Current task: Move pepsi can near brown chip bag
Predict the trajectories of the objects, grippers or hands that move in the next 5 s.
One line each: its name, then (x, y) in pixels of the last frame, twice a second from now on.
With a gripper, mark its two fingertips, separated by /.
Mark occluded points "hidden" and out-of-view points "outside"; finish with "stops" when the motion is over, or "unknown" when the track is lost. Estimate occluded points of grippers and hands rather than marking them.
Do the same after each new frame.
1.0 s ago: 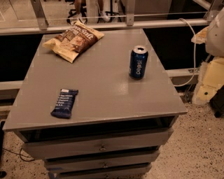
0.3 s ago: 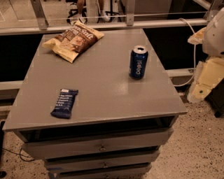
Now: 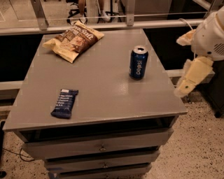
blue pepsi can: (139, 62) (139, 62) (139, 62) (138, 61) (137, 59) (135, 47) (130, 40) (123, 36) (117, 31) (105, 27) (102, 30)
robot gripper: (178, 94)/(177, 42) (154, 83)/(159, 38) (142, 75)/(153, 37) (135, 69)/(146, 40) (129, 61)/(135, 50) (128, 47)/(134, 37) (123, 39)/(129, 30) (117, 35)/(122, 26) (110, 30)/(115, 22) (99, 26)/(104, 18) (95, 28)/(100, 21)

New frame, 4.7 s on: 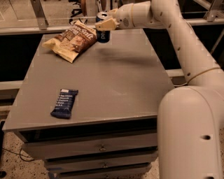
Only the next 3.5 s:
blue pepsi can: (103, 27) (101, 31) (98, 33) (96, 35) (94, 37) stops
robot gripper: (96, 26)/(102, 18) (94, 30)/(99, 22) (92, 32)/(97, 24) (89, 33)/(94, 25) (88, 36)/(96, 24) (88, 40)/(99, 20) (102, 36)/(116, 16) (116, 32)/(132, 12)

